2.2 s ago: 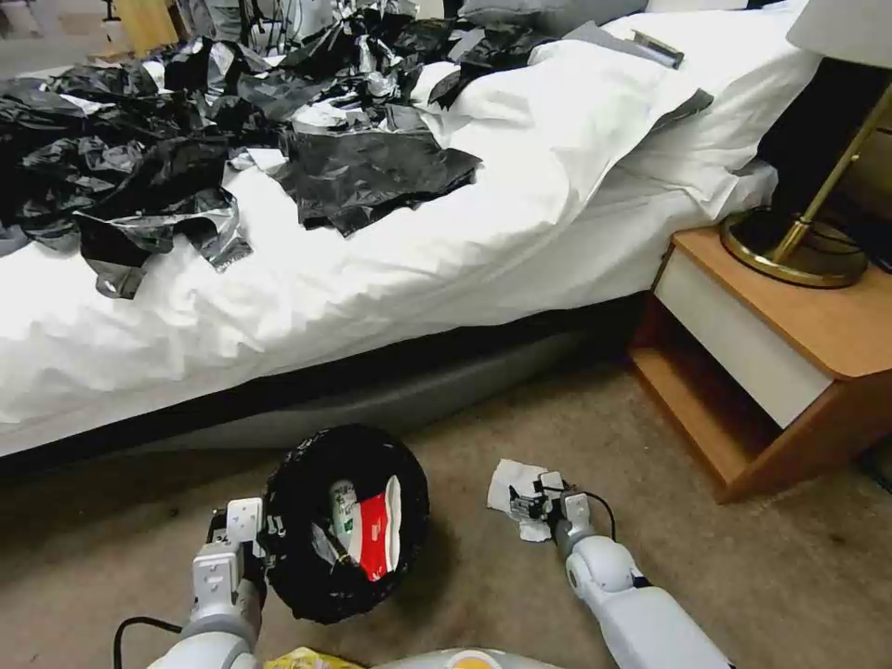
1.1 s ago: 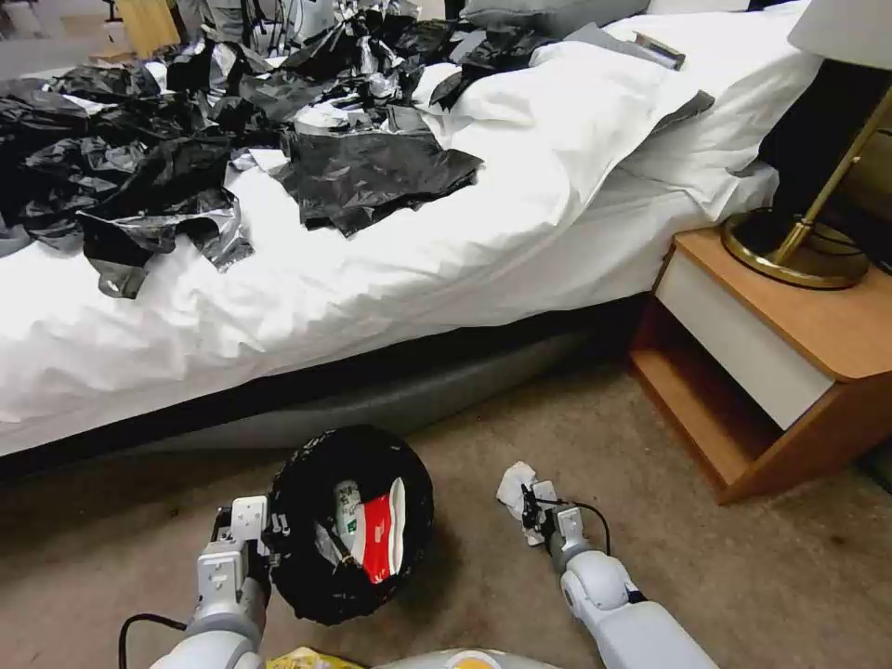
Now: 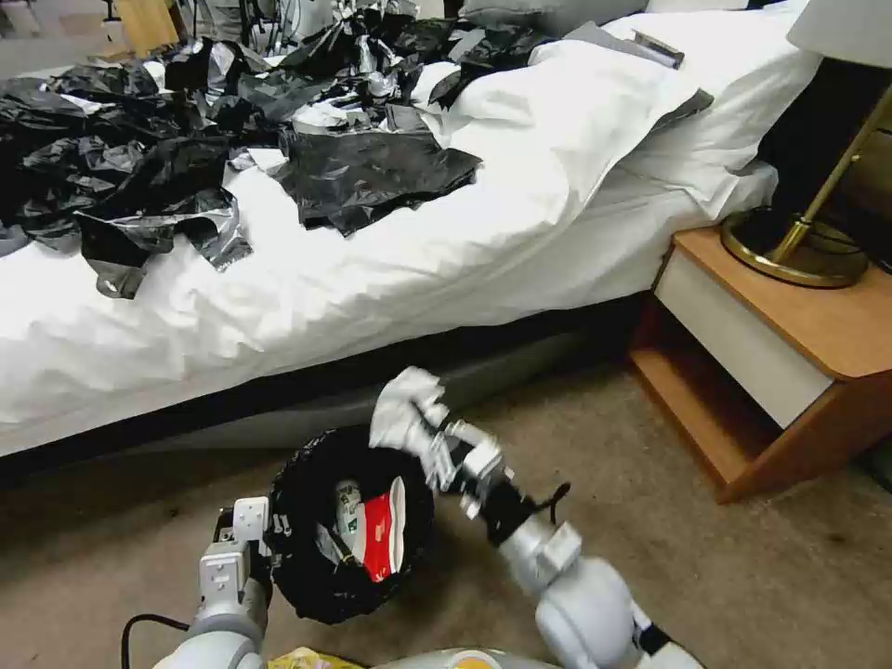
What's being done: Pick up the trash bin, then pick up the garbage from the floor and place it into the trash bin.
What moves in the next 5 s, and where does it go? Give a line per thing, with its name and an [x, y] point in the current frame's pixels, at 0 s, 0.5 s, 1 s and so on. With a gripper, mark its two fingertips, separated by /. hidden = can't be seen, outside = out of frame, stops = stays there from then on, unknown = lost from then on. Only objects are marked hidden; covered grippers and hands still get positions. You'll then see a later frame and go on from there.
crumpled white tissue: [411, 418] [383, 466] [357, 499] [343, 508] [342, 512] stops
yellow snack wrapper: [315, 665] [315, 665] [315, 665] [315, 665] [315, 665] [315, 665] [315, 665] [317, 664] [346, 652] [392, 633] [439, 613]
robot's right gripper: [415, 402]/[415, 402] [378, 475]/[378, 475] [368, 477]/[353, 491] [374, 465]/[331, 513] [387, 454]/[336, 512] [447, 390]/[384, 441] [543, 393]/[475, 417] [544, 396]/[478, 419] [541, 390]/[477, 412] stops

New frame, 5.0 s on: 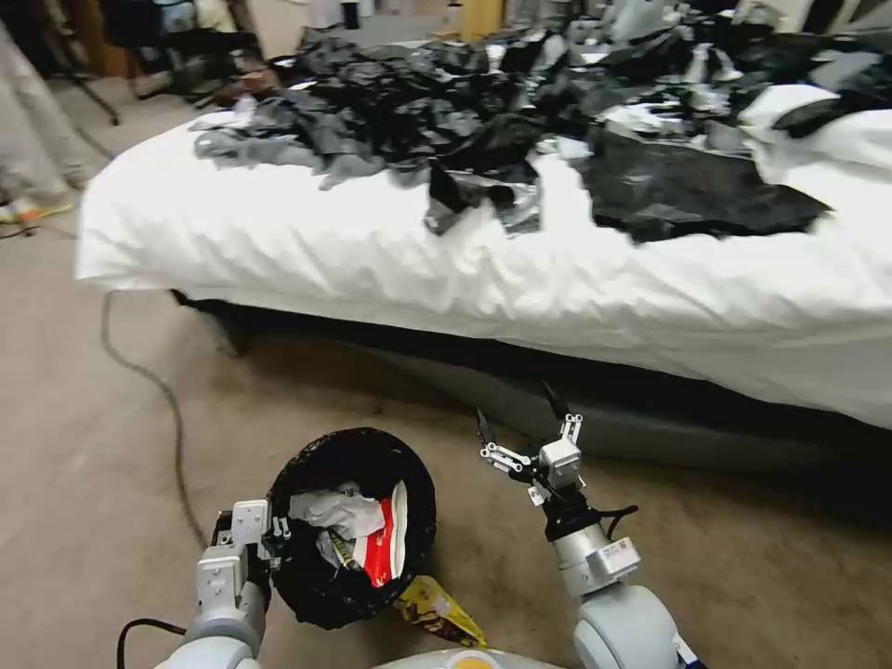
yellow snack wrapper: [439, 613] [485, 610] [486, 585] [486, 560] [484, 528] stops
robot's right gripper: [542, 385]/[478, 406] [541, 384]/[477, 406] [542, 385]/[478, 406] [542, 385]/[478, 406] [543, 379]/[479, 400] [530, 372]/[471, 395] [514, 432]/[469, 459] [516, 480]/[476, 511] [504, 490]/[466, 524] [480, 500]/[443, 534] [489, 512]/[462, 536]

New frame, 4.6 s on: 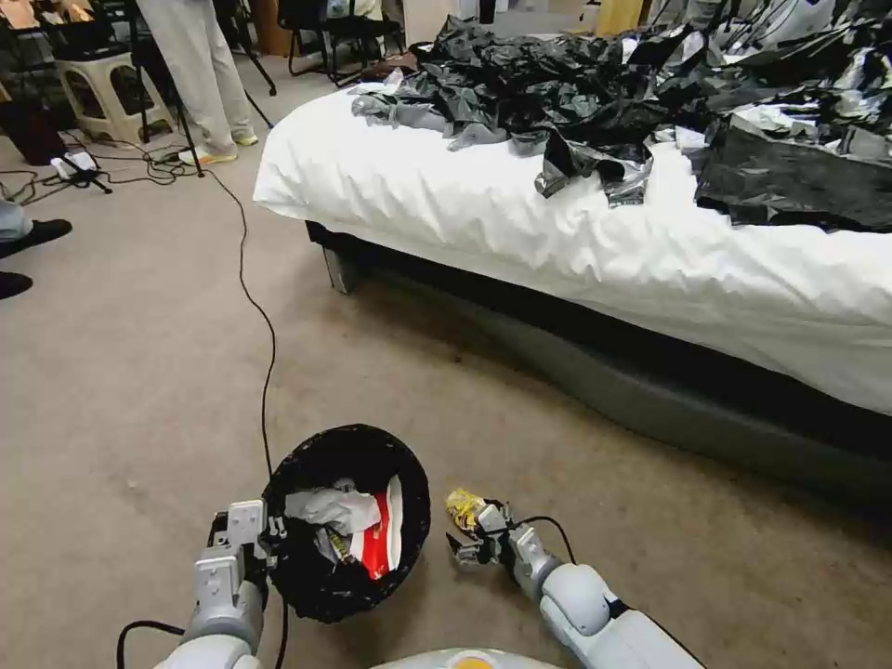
trash bin with black liner: [347, 523] [348, 523] [348, 522] [347, 521] [353, 522] [358, 523] [360, 522] [360, 522] [361, 521] [357, 521] [351, 493]
crumpled white tissue: [333, 509] [333, 509] [333, 508] [333, 507] [339, 506] [343, 506] [343, 505] [344, 504] [346, 503] [341, 505] [339, 475]
yellow snack wrapper: [484, 528] [484, 526] [486, 519] [493, 506] [426, 459] [370, 454] [348, 499] [355, 528] [362, 557] [358, 556] [355, 531]
robot's left gripper: [272, 500]/[273, 500] [273, 500]/[273, 500] [273, 501]/[273, 501] [274, 499]/[274, 499] [280, 502]/[280, 502] [289, 502]/[289, 502] [290, 499]/[290, 499] [290, 496]/[290, 496] [288, 495]/[289, 495] [283, 492]/[283, 492] [275, 466]/[276, 466]
robot's right gripper: [483, 502]/[447, 535] [488, 513]/[465, 533] [484, 519]/[480, 522] [482, 490]/[482, 490] [423, 373]/[423, 373] [344, 463]/[344, 463] [342, 494]/[339, 498] [360, 486]/[332, 525] [378, 464]/[329, 530] [465, 345]/[392, 387] [525, 383]/[459, 408]

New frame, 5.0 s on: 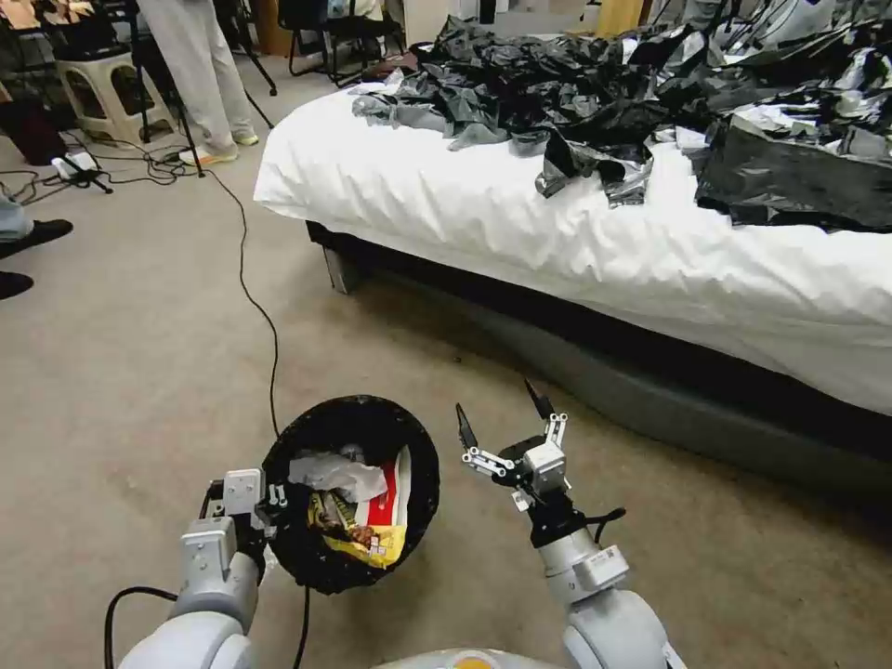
trash bin with black liner: [351, 493] [364, 496] [359, 491] [356, 489] [356, 489] [355, 488] [355, 489] [352, 500] [353, 502] [356, 496] [356, 469]
crumpled white tissue: [339, 475] [351, 479] [347, 473] [345, 471] [343, 471] [343, 471] [340, 473] [341, 489] [345, 499] [347, 499] [343, 471]
yellow snack wrapper: [355, 531] [369, 537] [365, 531] [363, 528] [362, 528] [362, 528] [361, 530] [362, 537] [368, 536] [370, 530] [370, 477]
robot's left gripper: [275, 466]/[276, 466] [288, 468]/[289, 468] [284, 463]/[284, 463] [279, 461]/[280, 461] [279, 460]/[279, 460] [279, 460]/[279, 460] [279, 462]/[280, 462] [272, 478]/[272, 478] [293, 504]/[293, 504] [297, 502]/[298, 501] [291, 486]/[315, 474]
robot's right gripper: [525, 383]/[459, 408] [521, 390]/[457, 414] [518, 395]/[455, 419] [517, 391]/[453, 415] [507, 390]/[443, 415] [510, 391]/[446, 416] [509, 393]/[446, 419] [510, 396]/[447, 422] [509, 403]/[446, 429] [506, 408]/[443, 435] [504, 412]/[441, 441]

